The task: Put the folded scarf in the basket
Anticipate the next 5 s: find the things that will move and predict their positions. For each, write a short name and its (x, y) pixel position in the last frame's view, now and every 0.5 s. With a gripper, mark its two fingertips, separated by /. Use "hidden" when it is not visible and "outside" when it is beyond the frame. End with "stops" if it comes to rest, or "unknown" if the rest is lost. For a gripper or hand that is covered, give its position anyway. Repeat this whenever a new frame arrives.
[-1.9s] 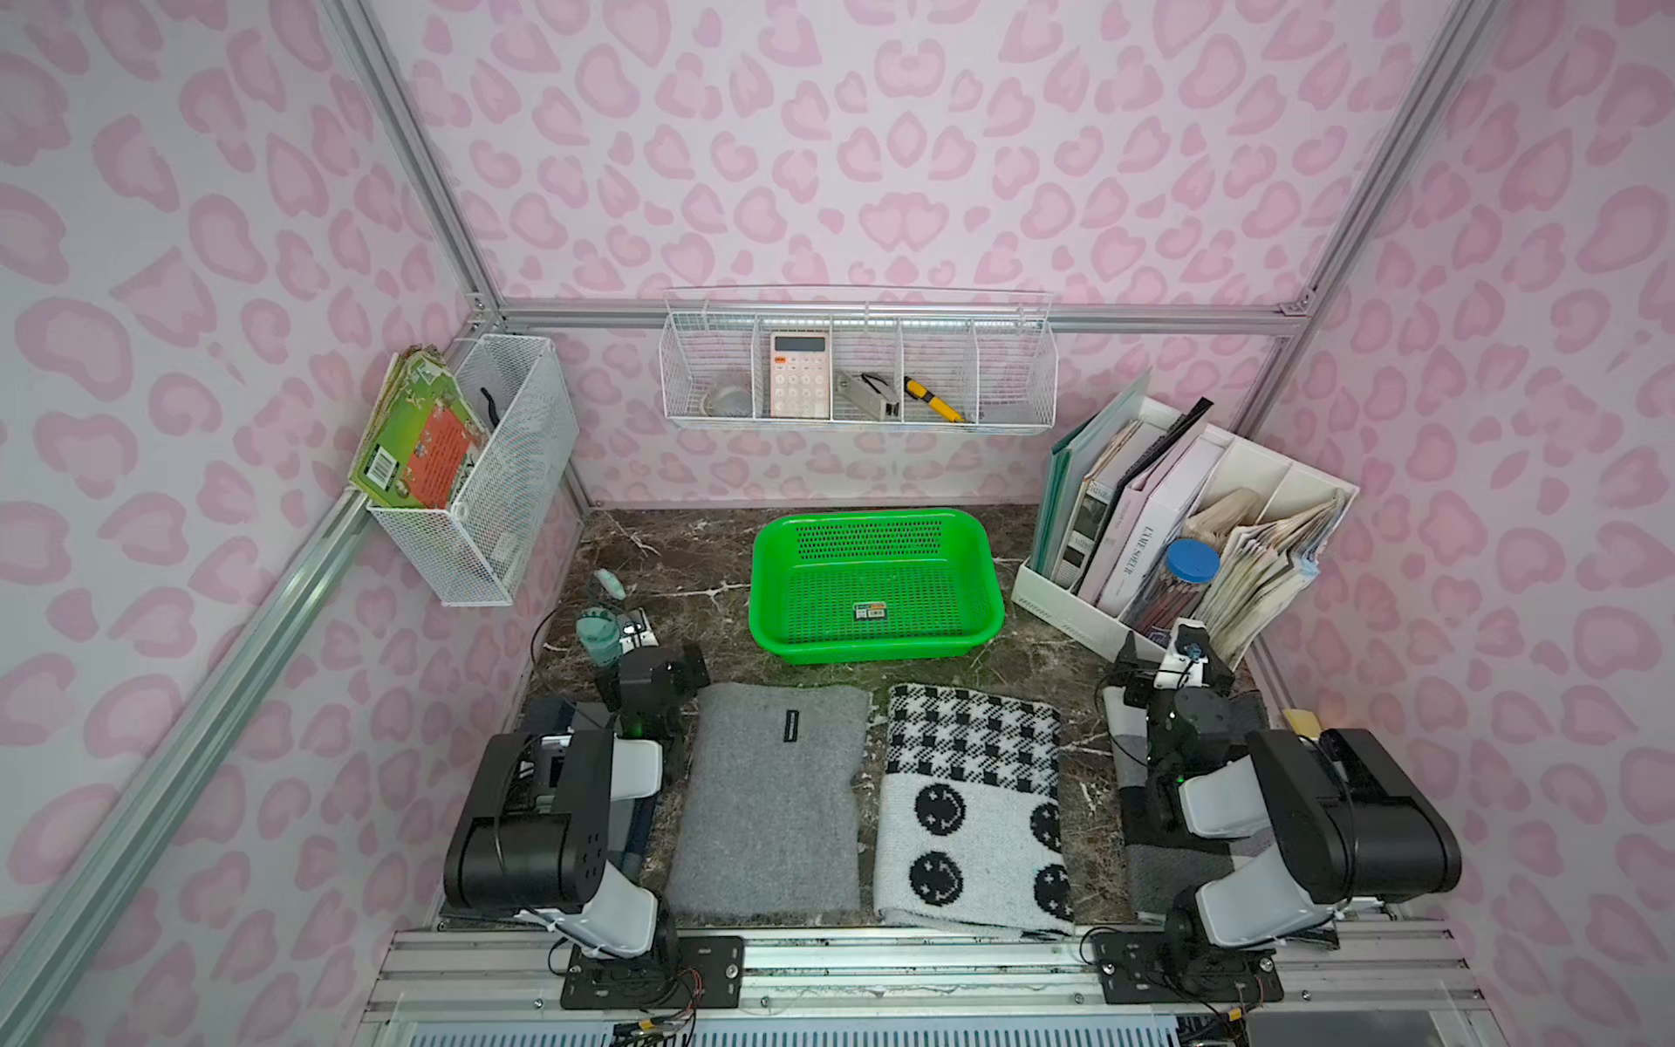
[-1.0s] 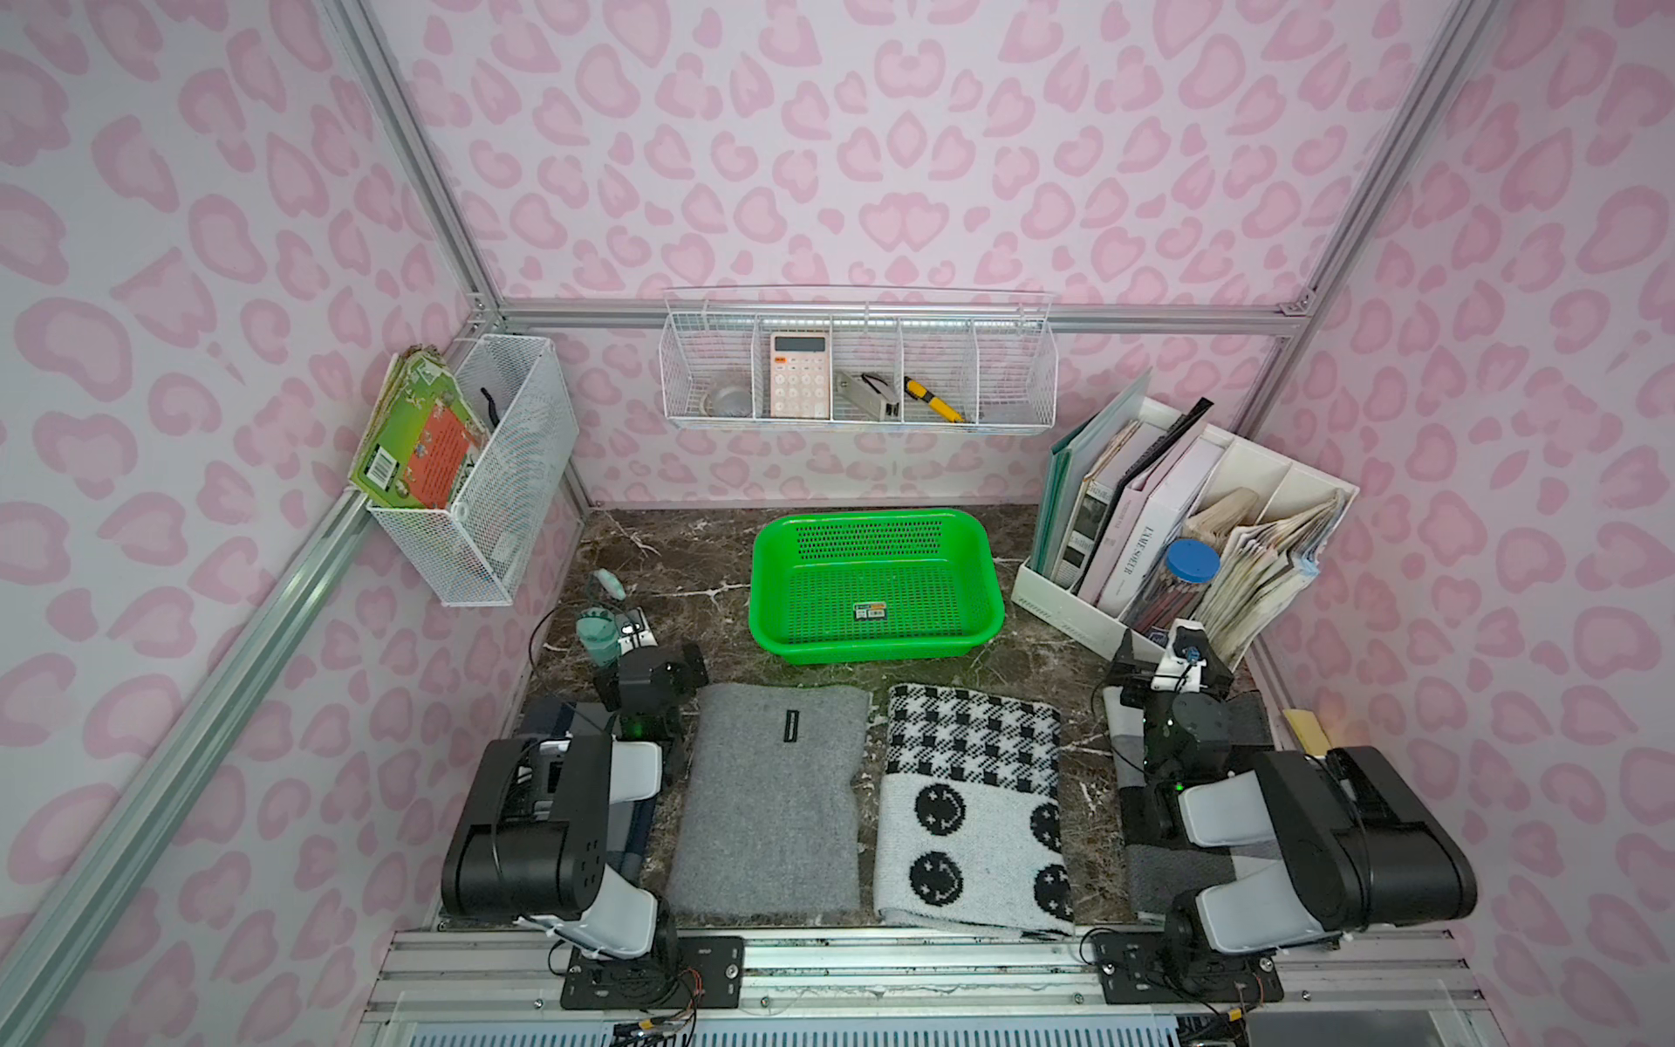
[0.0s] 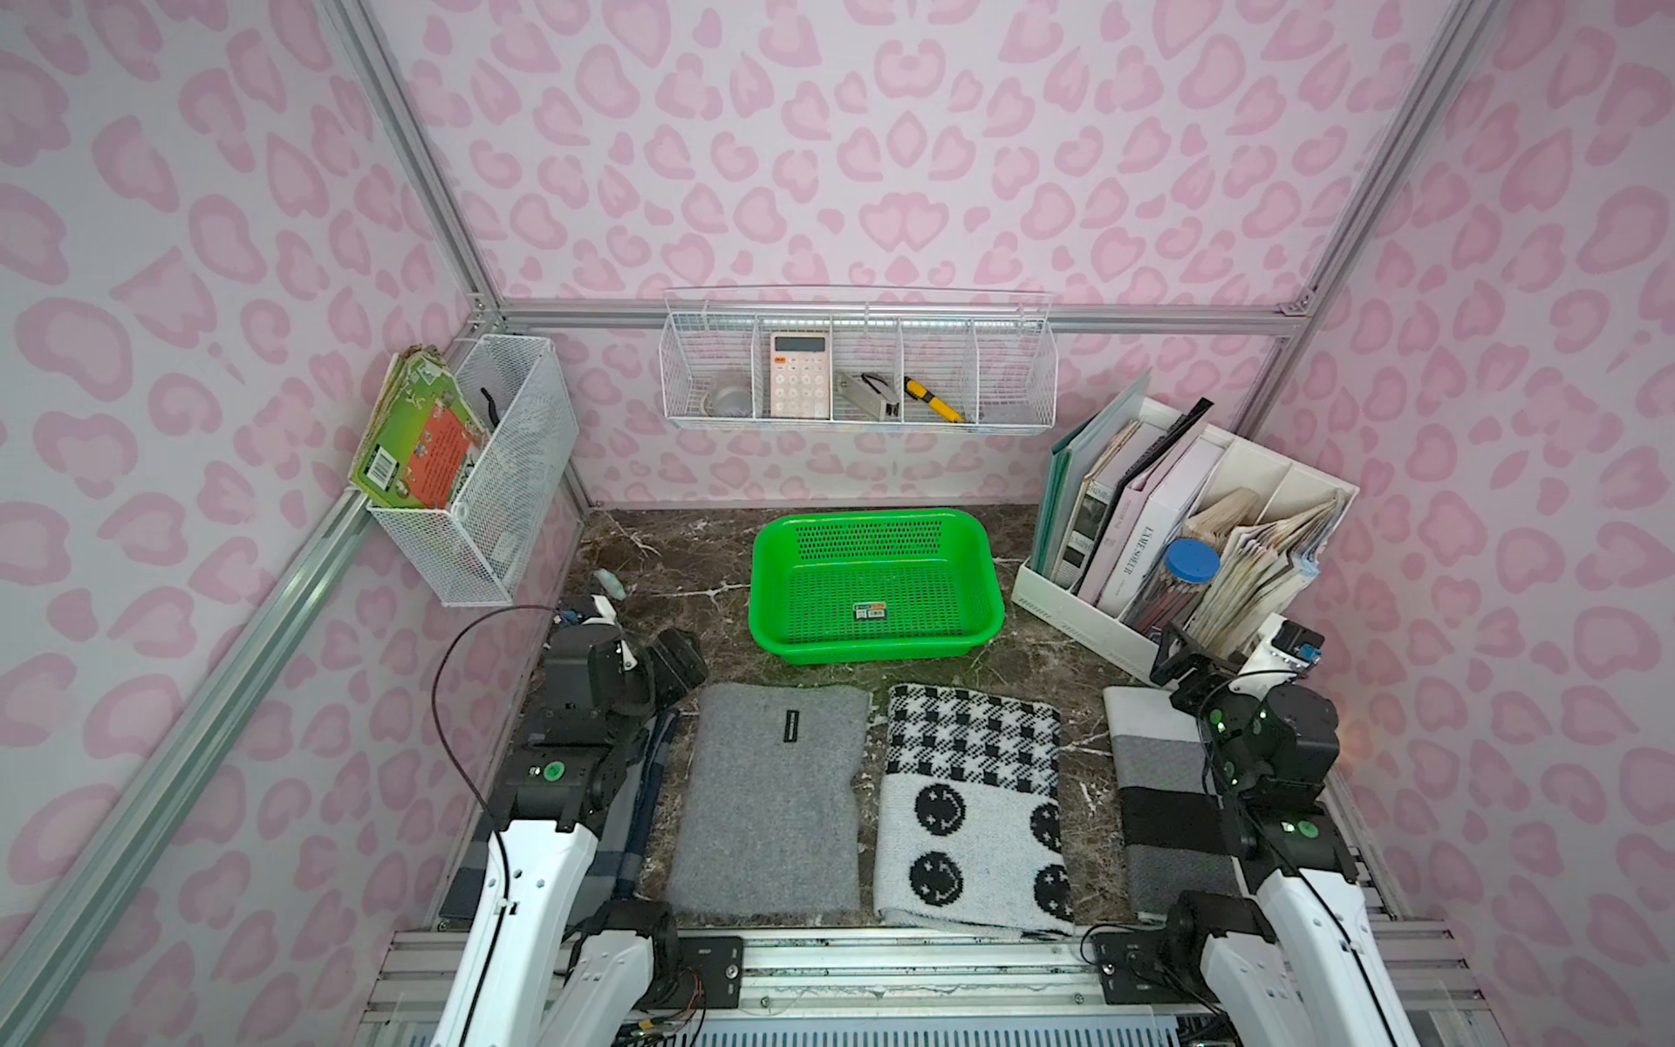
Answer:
smiley and houndstooth scarf: (971, 806) (971, 806) (971, 806) (971, 806) (974, 806) (985, 801) (989, 798) (989, 798) (991, 800) (993, 795) (995, 777)
robot's left gripper: (645, 669)/(696, 637) (802, 761)/(845, 741) (842, 827)/(892, 810) (865, 846)/(912, 831) (883, 853)/(903, 846) (897, 798)/(920, 789) (880, 777)/(920, 762) (853, 850)/(899, 831) (891, 859)/(934, 840) (899, 826)/(936, 807) (889, 753)/(925, 734)
robot's right gripper: (1167, 626)/(1229, 653) (1048, 665)/(1103, 673) (1004, 701)/(1061, 708) (999, 721)/(1054, 730) (1022, 732)/(1050, 738) (1054, 756)/(1084, 768) (1072, 735)/(1118, 754) (1042, 702)/(1095, 713) (1016, 713)/(1062, 721) (1029, 728)/(1075, 743) (1029, 751)/(1076, 769)

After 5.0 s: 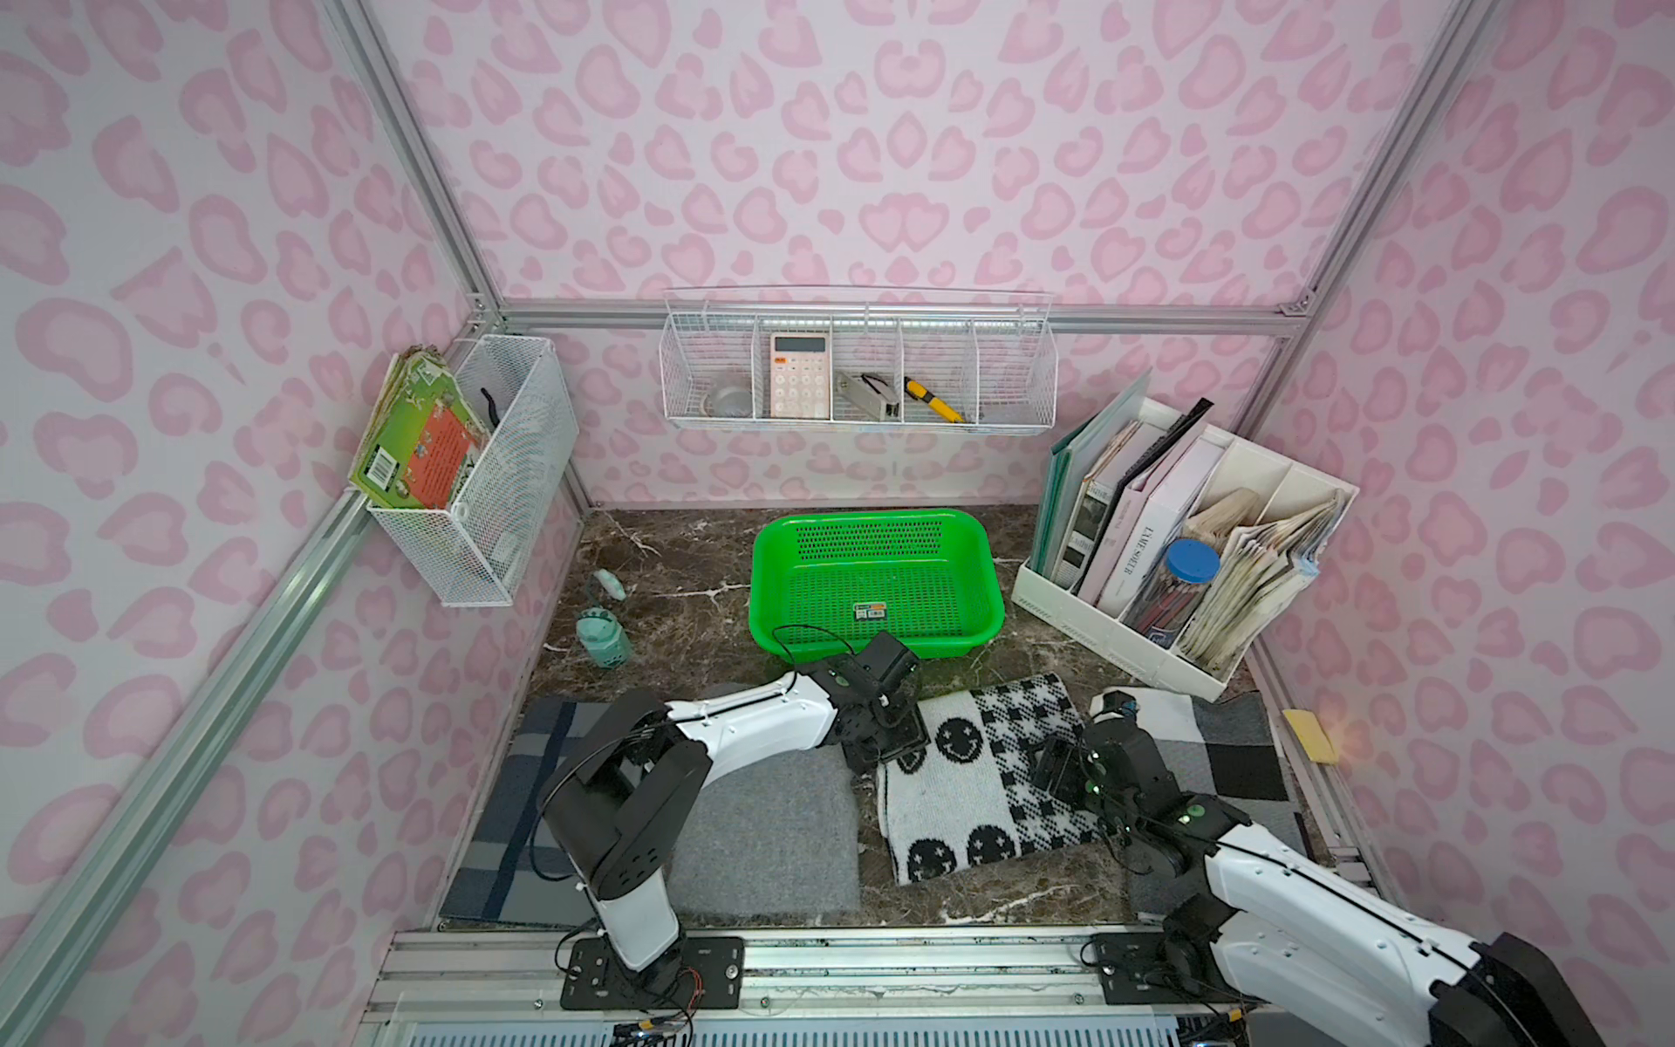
smiley and houndstooth scarf: (995, 777) (995, 777) (995, 777) (995, 778) (1001, 780) (998, 778) (979, 743) (933, 653) (887, 569) (877, 553) (881, 569)
robot's left gripper: (889, 753)/(926, 735) (872, 767)/(910, 747) (874, 796)/(914, 774) (883, 808)/(921, 787) (905, 799)/(924, 788) (916, 781)/(921, 779) (897, 746)/(901, 745) (826, 637)/(831, 635) (788, 564)/(792, 562) (786, 544)/(790, 542) (798, 560)/(801, 558)
robot's right gripper: (1029, 751)/(1076, 769) (1060, 719)/(1109, 743) (1042, 725)/(1092, 744) (1031, 724)/(1079, 738) (1037, 741)/(1070, 752) (1055, 749)/(1059, 751) (1048, 722)/(1052, 723) (1015, 620)/(1019, 620) (961, 542)/(966, 543) (944, 526)/(948, 526) (945, 548)/(949, 548)

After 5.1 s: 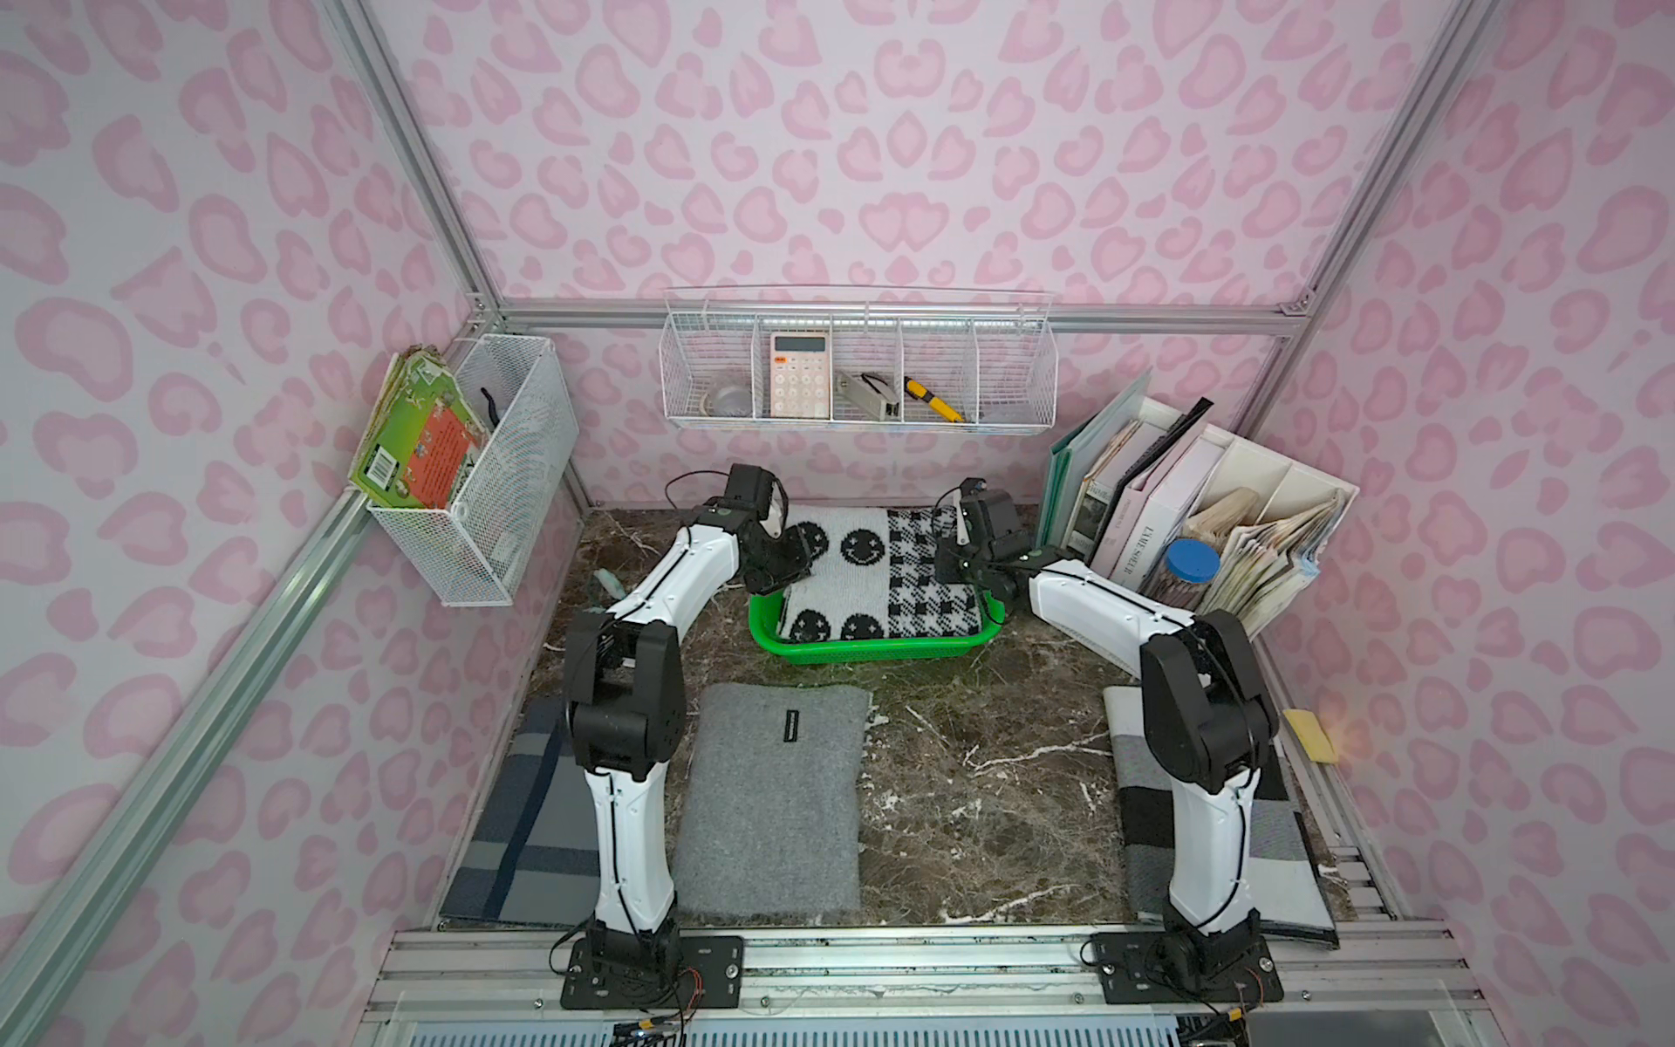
plain grey scarf: (772, 798) (772, 798) (772, 798) (772, 798) (772, 798) (772, 798) (782, 798) (853, 800) (885, 809) stops
robot's left gripper: (799, 564)/(802, 562) (794, 580)/(811, 570) (801, 565)/(833, 545) (796, 664)/(831, 647) (725, 759)/(763, 733) (726, 785)/(759, 755) (726, 792)/(759, 761) (758, 776)/(790, 746) (746, 786)/(781, 755) (741, 843)/(774, 811) (760, 867)/(792, 836)
robot's right gripper: (944, 551)/(948, 551) (933, 560)/(956, 561) (905, 559)/(948, 557) (897, 677)/(944, 671) (839, 748)/(888, 745) (813, 738)/(863, 742) (820, 740)/(841, 743) (943, 768)/(951, 770) (992, 707)/(1031, 719) (920, 714)/(946, 712) (921, 733)/(941, 733)

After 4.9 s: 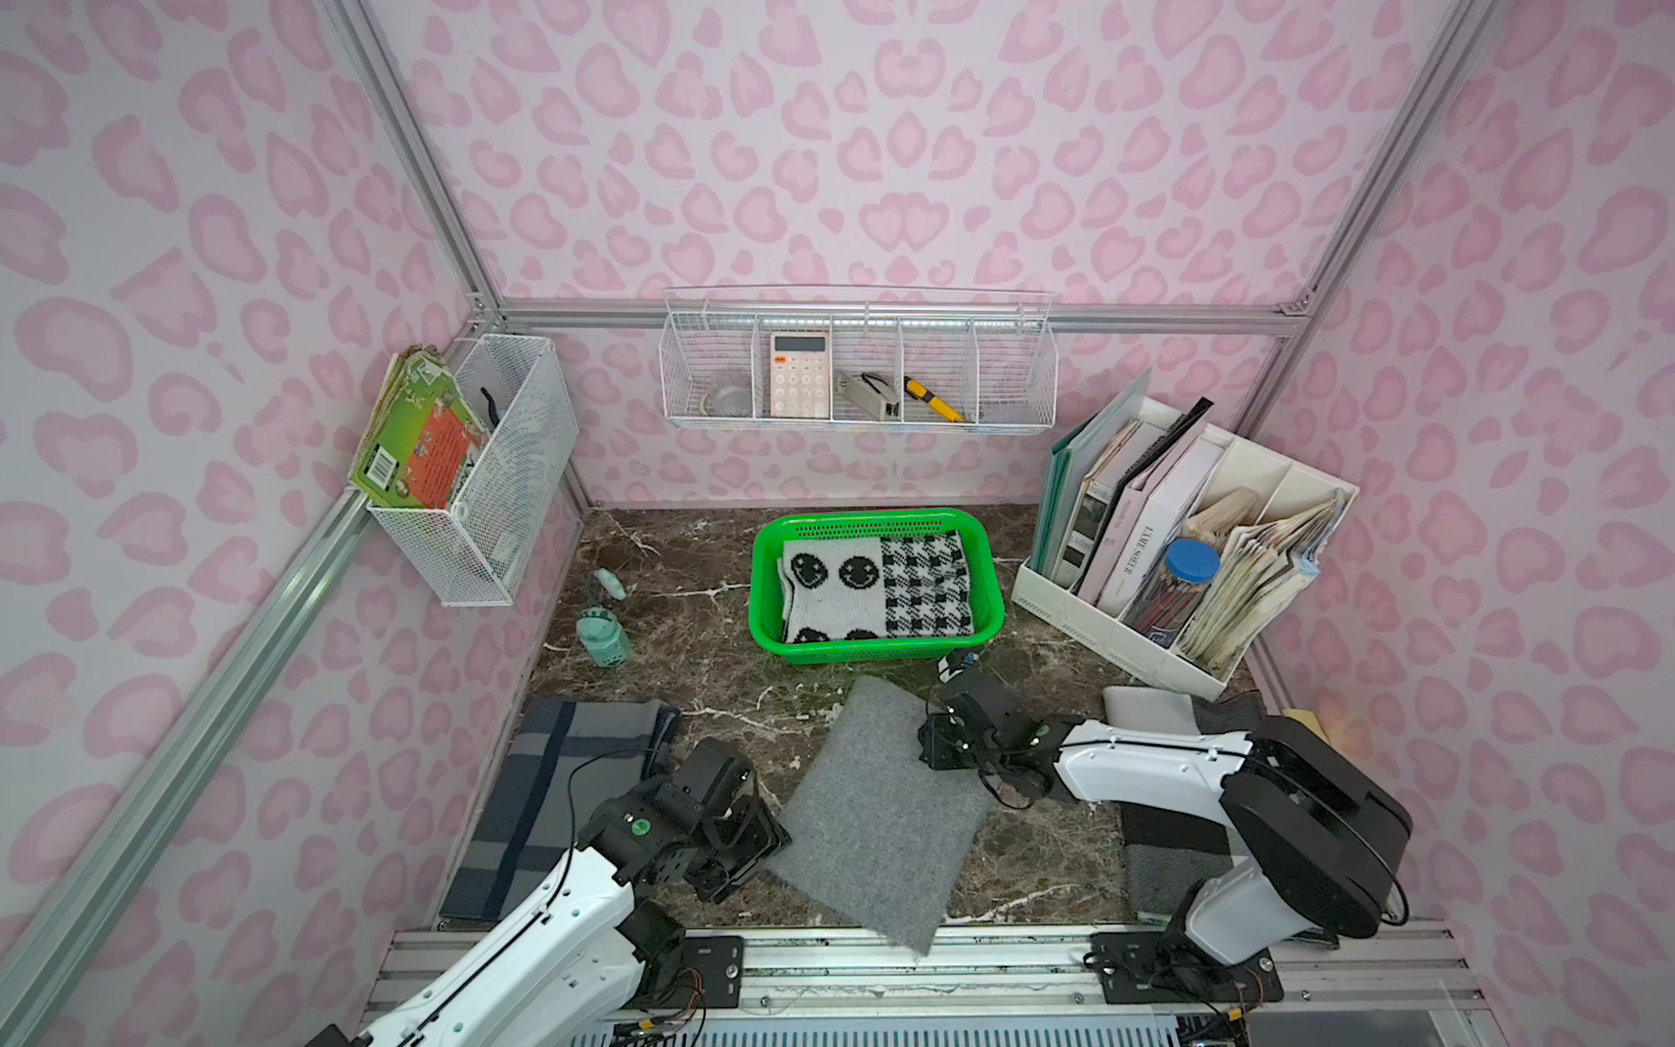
plain grey scarf: (885, 809) (890, 817) (903, 820) (908, 822) (908, 822) (908, 822) (908, 822) (906, 826) (901, 795) (909, 714) (898, 623)
robot's left gripper: (760, 867)/(791, 836) (770, 860)/(798, 829) (800, 815)/(828, 788) (805, 758)/(838, 731) (759, 783)/(804, 742) (772, 826)/(817, 787) (787, 832)/(827, 796) (806, 820)/(829, 799) (818, 771)/(822, 770) (815, 691)/(818, 690) (802, 596)/(806, 595)
robot's right gripper: (919, 733)/(939, 732) (937, 743)/(956, 744) (957, 774)/(976, 777) (955, 818)/(988, 823) (1003, 744)/(1040, 758) (985, 743)/(1026, 759) (954, 760)/(993, 771) (950, 769)/(972, 775) (969, 754)/(972, 754) (990, 669)/(993, 670) (980, 582)/(983, 582)

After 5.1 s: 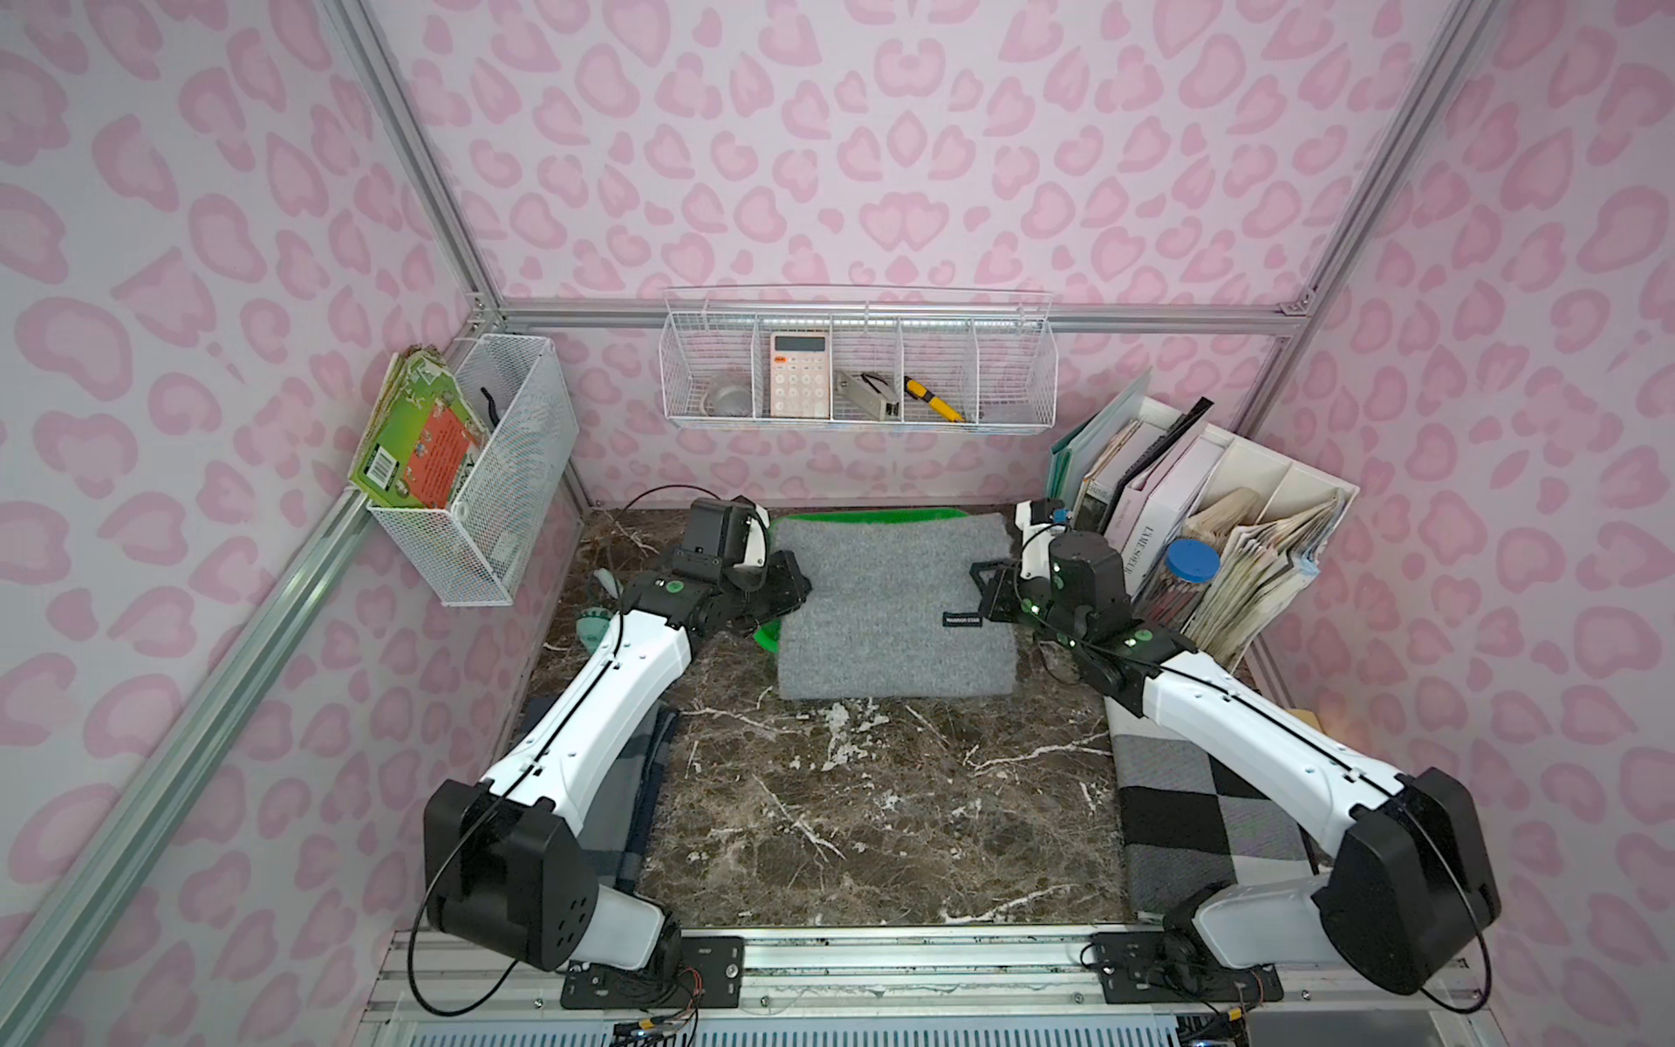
plain grey scarf: (895, 605) (877, 544) (877, 558) (876, 572) stops
robot's left gripper: (799, 581)/(803, 580) (783, 520)/(786, 519) (792, 534)/(795, 532) (786, 550)/(806, 531) (788, 564)/(813, 545) (818, 683)/(849, 673) (815, 735)/(845, 724) (790, 745)/(820, 734) (774, 753)/(805, 740) (772, 763)/(806, 748) (749, 768)/(791, 742)
robot's right gripper: (975, 566)/(978, 567) (953, 504)/(956, 504) (945, 522)/(949, 522) (932, 524)/(963, 528) (957, 549)/(994, 550) (1069, 673)/(1112, 685) (1101, 729)/(1144, 751) (1119, 763)/(1151, 785) (1101, 763)/(1104, 765) (1099, 733)/(1133, 755) (1113, 762)/(1144, 782)

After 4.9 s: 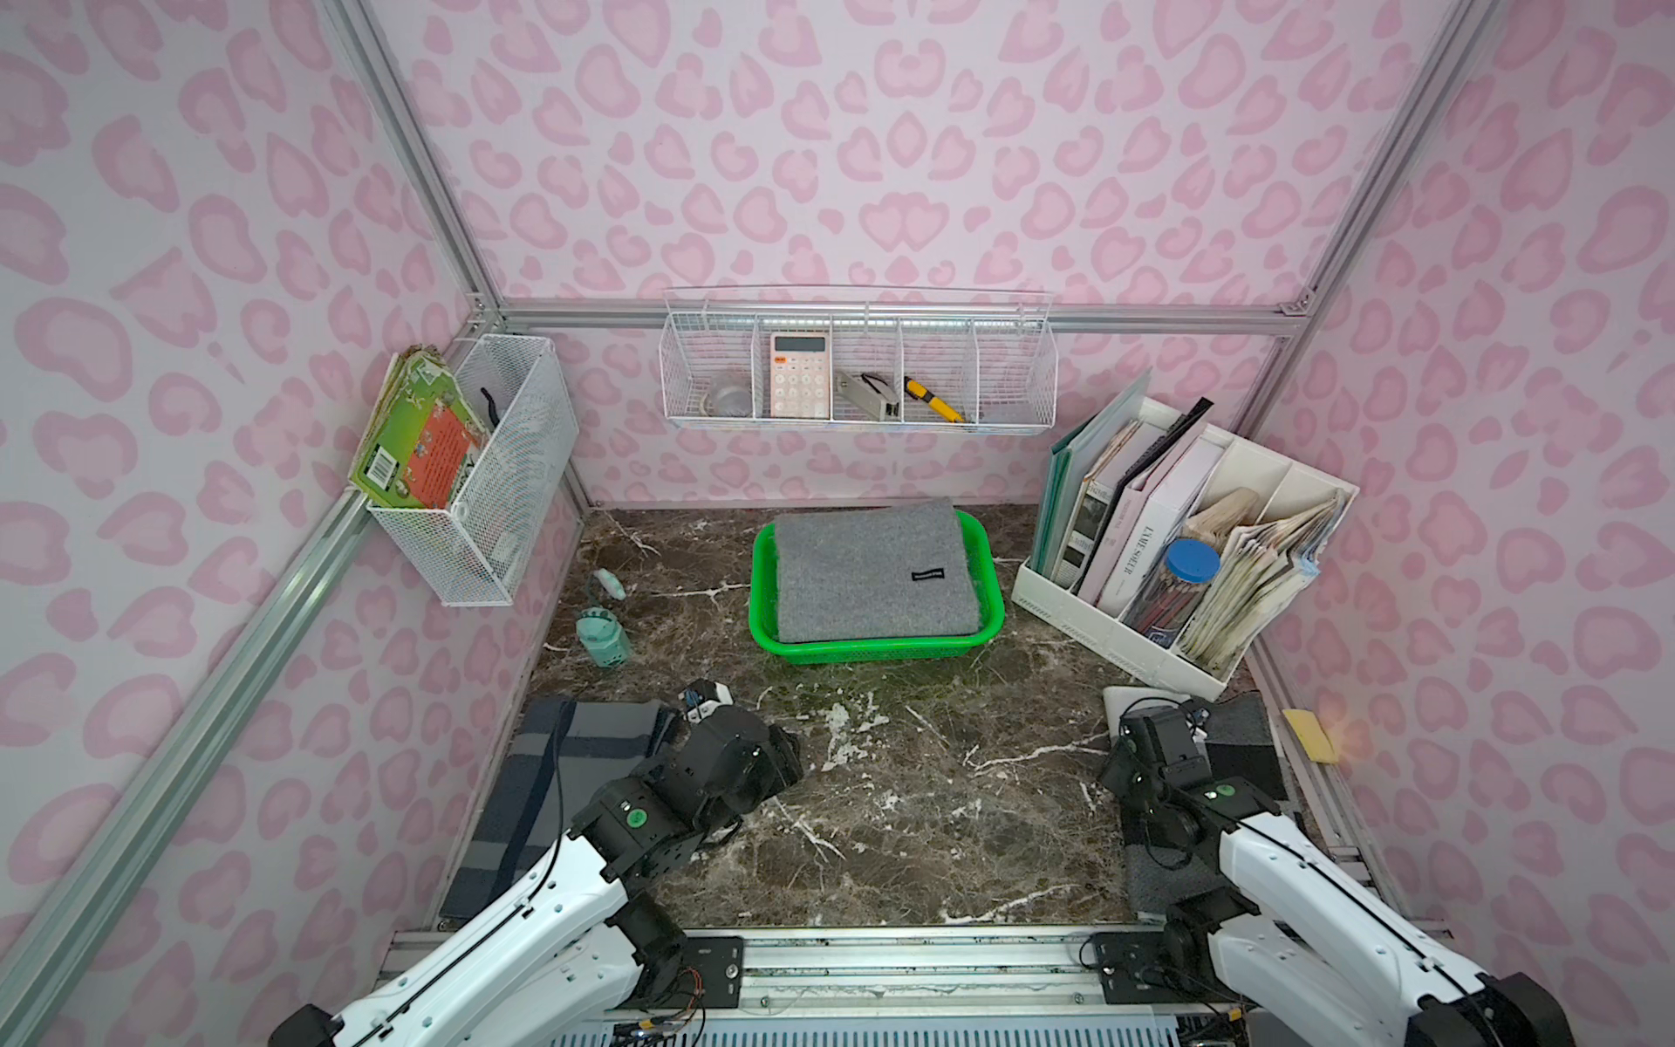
black, grey and white checked scarf: (1209, 809) (1180, 800) (1060, 785) (1060, 785) (1060, 785) (1060, 785) (1031, 788) (949, 795) (945, 793) (940, 801) (937, 806)
robot's left gripper: (755, 764)/(797, 740) (746, 768)/(787, 744) (767, 774)/(805, 753) (817, 786)/(851, 768) (959, 799)/(990, 798) (965, 823)/(996, 821) (977, 833)/(979, 833) (810, 772)/(855, 753) (800, 824)/(839, 800) (802, 845)/(838, 816) (816, 794)/(845, 763)
robot's right gripper: (1111, 758)/(1149, 783) (1101, 767)/(1103, 769) (959, 715)/(978, 727) (1011, 725)/(1041, 739) (1083, 724)/(1112, 747) (1093, 744)/(1122, 768) (1102, 754)/(1127, 777) (1070, 745)/(1100, 766) (1015, 720)/(1037, 729) (987, 729)/(993, 731) (987, 778)/(990, 779)

